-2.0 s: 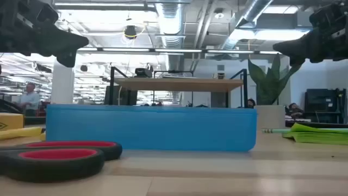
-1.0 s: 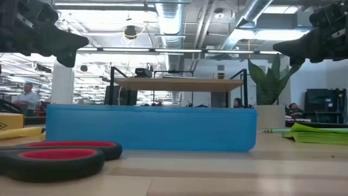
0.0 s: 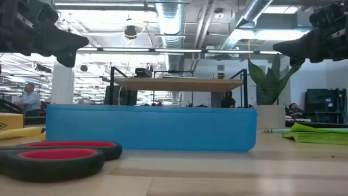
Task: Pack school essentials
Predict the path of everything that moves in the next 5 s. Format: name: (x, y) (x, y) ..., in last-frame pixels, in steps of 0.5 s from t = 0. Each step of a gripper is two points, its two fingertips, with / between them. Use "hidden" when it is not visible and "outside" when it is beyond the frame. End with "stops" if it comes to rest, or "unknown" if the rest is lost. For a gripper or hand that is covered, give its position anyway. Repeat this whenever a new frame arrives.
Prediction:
robot's left gripper: (86, 43)/(86, 43) (86, 43)/(86, 43) (86, 43)/(86, 43) (87, 43)/(87, 43) (87, 43)/(87, 43) (89, 39)/(89, 39) (89, 38)/(89, 38) (89, 35)/(89, 35) (84, 30)/(84, 30) (81, 17)/(81, 17) (81, 13)/(81, 13)

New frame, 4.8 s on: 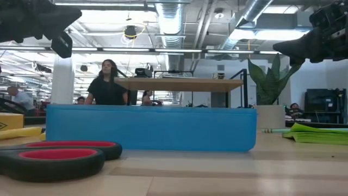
robot's left gripper: (80, 13)/(80, 13) (84, 10)/(84, 10) (89, 4)/(89, 4) (95, 3)/(95, 3) (95, 2)/(95, 2) (95, 1)/(95, 1) (95, 1)/(95, 1) outside stops
robot's right gripper: (275, 48)/(274, 49) (275, 48)/(274, 49) (275, 48)/(274, 49) (275, 48)/(274, 49) (275, 48)/(274, 49) (275, 48)/(274, 49) (275, 48)/(274, 49) (276, 31)/(275, 32) (282, 5)/(280, 7) (269, 13)/(266, 17) (267, 16)/(264, 20)

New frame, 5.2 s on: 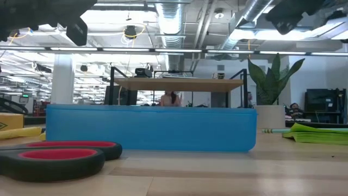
robot's right gripper: (269, 13)/(266, 18) (280, 39)/(277, 43) (297, 68)/(293, 70) (312, 93)/(305, 95) (300, 107)/(288, 110) (280, 122)/(276, 123) (281, 134)/(278, 133) (281, 135)/(279, 135) (281, 133)/(281, 133) (277, 119)/(277, 119) (277, 128)/(276, 128)

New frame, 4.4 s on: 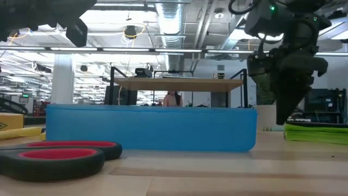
robot's right gripper: (278, 122)/(278, 122) (278, 122)/(277, 123) (274, 129)/(273, 128) (273, 128)/(274, 127) (280, 140)/(280, 139) (281, 140)/(281, 140) (272, 127)/(272, 127) (269, 114)/(269, 114) (317, 116)/(312, 116) outside outside

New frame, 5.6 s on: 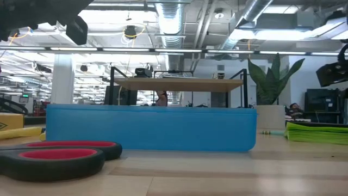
light teal pencil: (306, 133) (291, 134) (290, 134) (290, 133) (289, 133) (291, 130) (297, 130) (310, 131) (319, 131) stops
robot's right gripper: outside outside (317, 125)/(317, 125) (256, 121)/(257, 121) (245, 142)/(247, 140) (246, 141)/(246, 141) (244, 126)/(244, 126) (250, 112)/(250, 112) (300, 126)/(303, 125) (303, 135)/(311, 132) (308, 140)/(311, 139)

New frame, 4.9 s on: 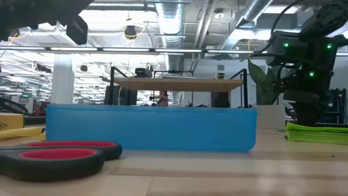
light teal pencil: (319, 131) (319, 128) (313, 121) (261, 91) (207, 71) (154, 86) hidden hidden hidden hidden hidden
robot's left gripper: outside outside outside outside outside outside outside outside (95, 2)/(95, 2) (95, 2)/(95, 2) outside
robot's right gripper: (308, 141)/(312, 139) (309, 138)/(309, 138) (293, 125)/(293, 125) (239, 75)/(239, 76) (174, 63)/(174, 64) (138, 95)/(138, 96) (141, 98)/(143, 105) (184, 32)/(181, 43) (234, 57)/(231, 66) (272, 107)/(270, 110) (279, 112)/(277, 113)

